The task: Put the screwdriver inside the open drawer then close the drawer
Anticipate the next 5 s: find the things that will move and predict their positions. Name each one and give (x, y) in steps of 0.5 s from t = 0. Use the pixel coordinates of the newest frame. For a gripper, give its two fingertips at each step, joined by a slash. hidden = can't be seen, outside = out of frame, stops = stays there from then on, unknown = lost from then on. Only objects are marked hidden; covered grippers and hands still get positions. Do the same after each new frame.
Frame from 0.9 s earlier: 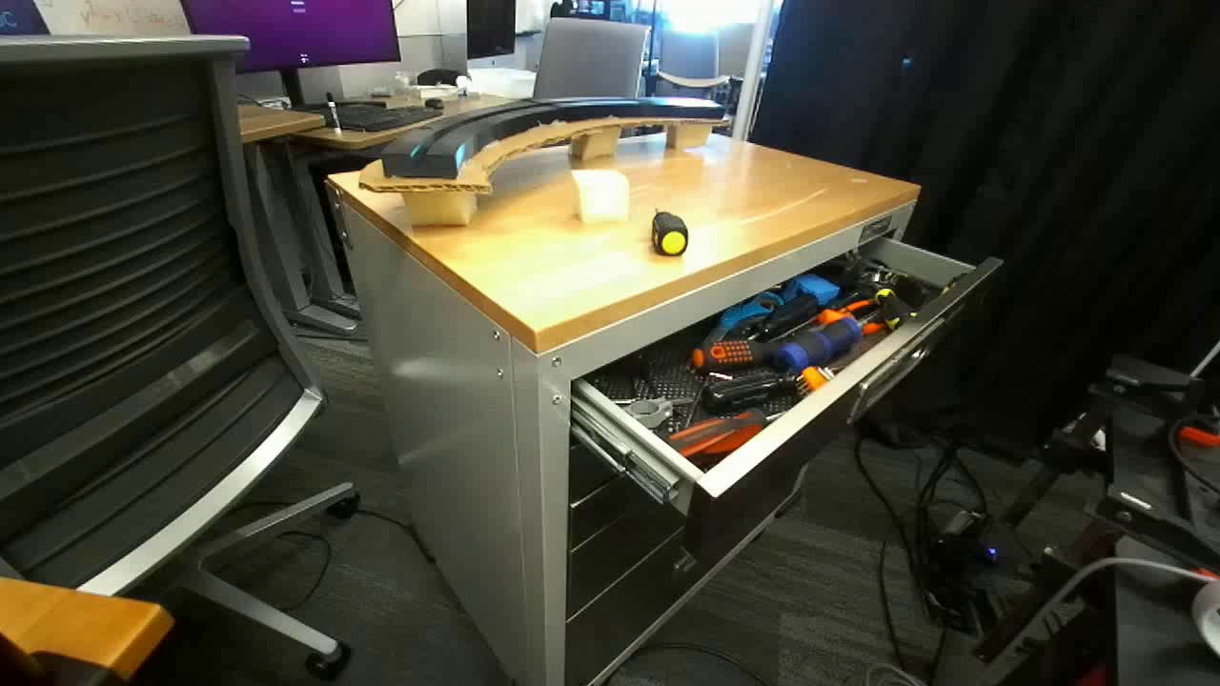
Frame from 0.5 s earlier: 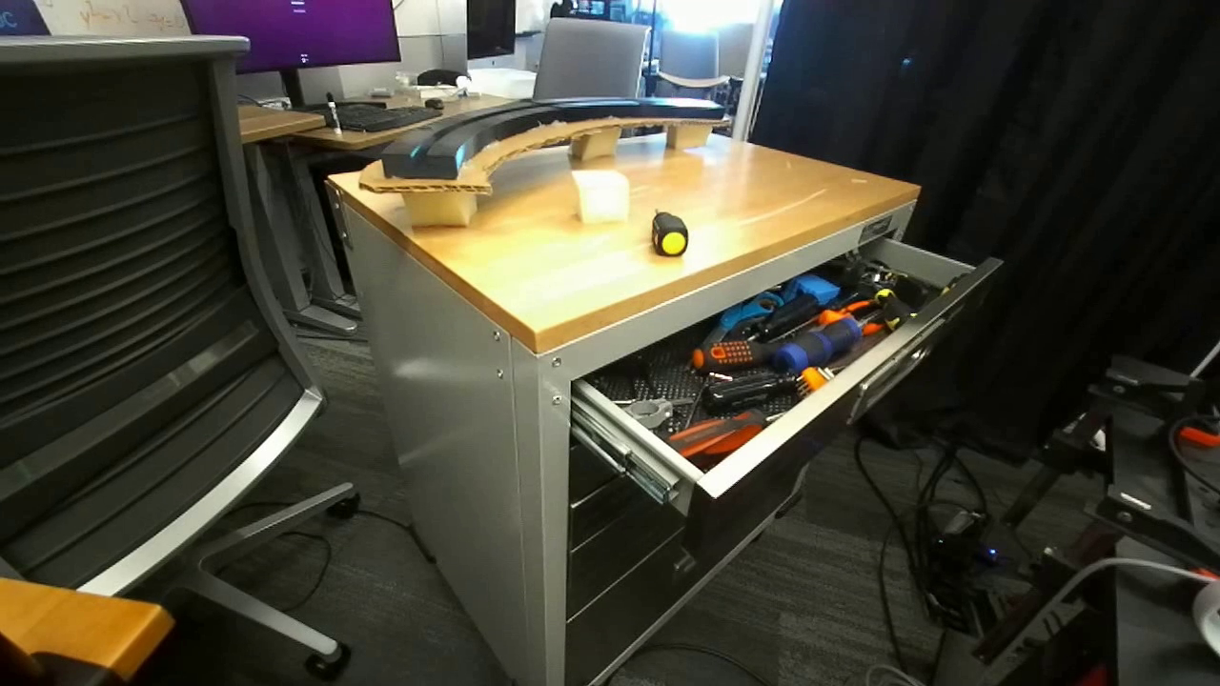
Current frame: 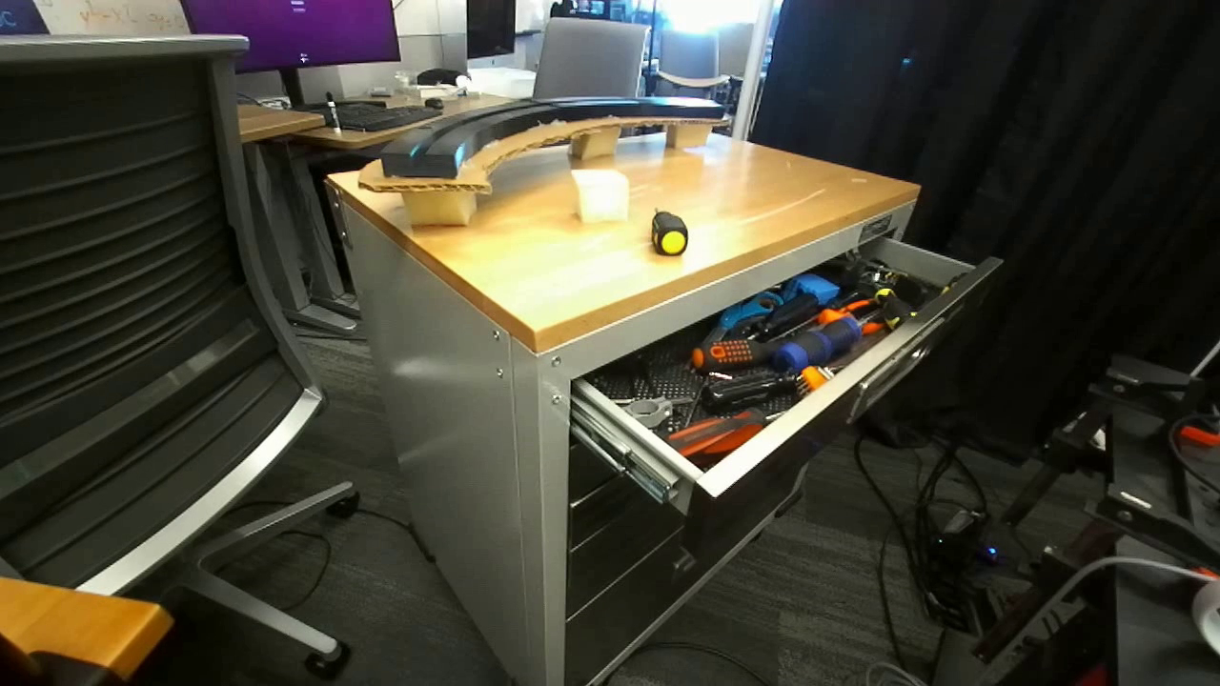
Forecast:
black and yellow stubby screwdriver: (669, 232) (669, 232) (669, 232) (669, 232) (669, 232) (669, 232) (672, 232) (696, 234) (733, 291) (770, 347) (767, 348)
gripper: outside (974, 155)/(1001, 166) (788, 218)/(781, 245) (723, 177)/(696, 218) (675, 211)/(641, 260) (668, 189)/(630, 238) (673, 201)/(647, 230) (684, 214)/(669, 228) (749, 241)/(739, 250) (831, 339)/(829, 348) (1010, 388)/(1026, 413)

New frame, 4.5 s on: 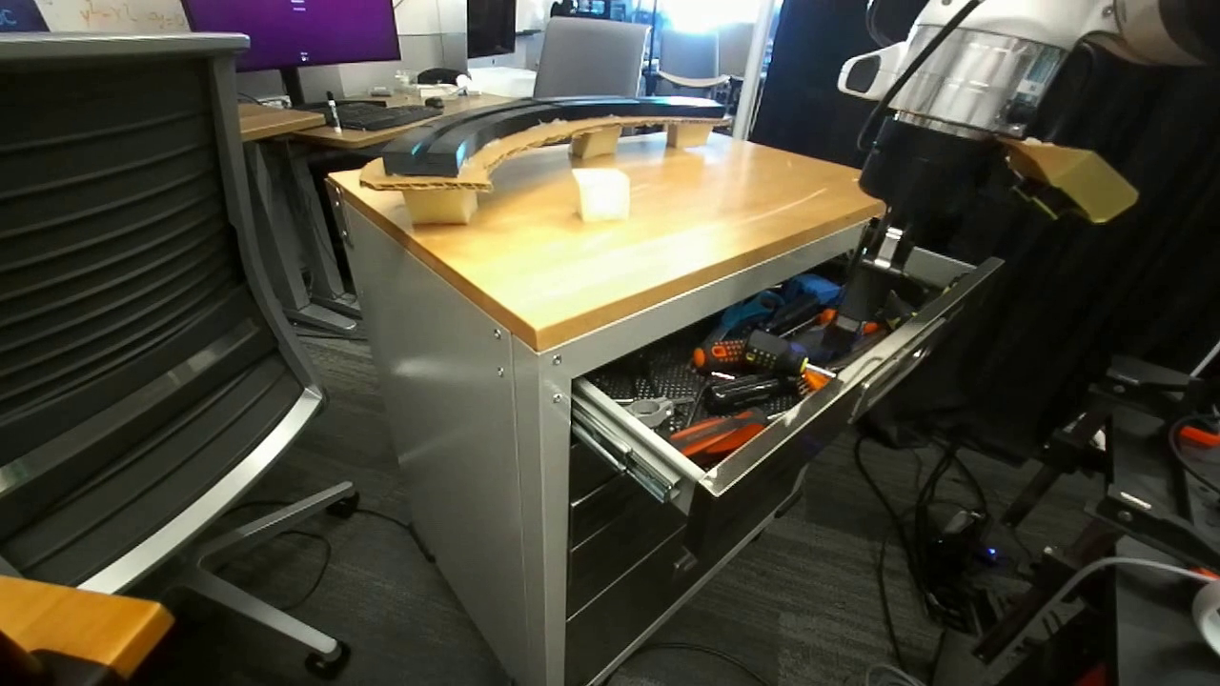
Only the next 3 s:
black-fronted metal tool drawer: (782, 372) (774, 369) (767, 366) (758, 363) (722, 352) (700, 344) (696, 343)
gripper: (835, 341)/(833, 351) (1019, 392)/(1035, 416) (955, 405)/(955, 407) (875, 369)/(874, 371) (814, 342)/(812, 344) (771, 336)/(769, 338) (828, 301)/(812, 316)

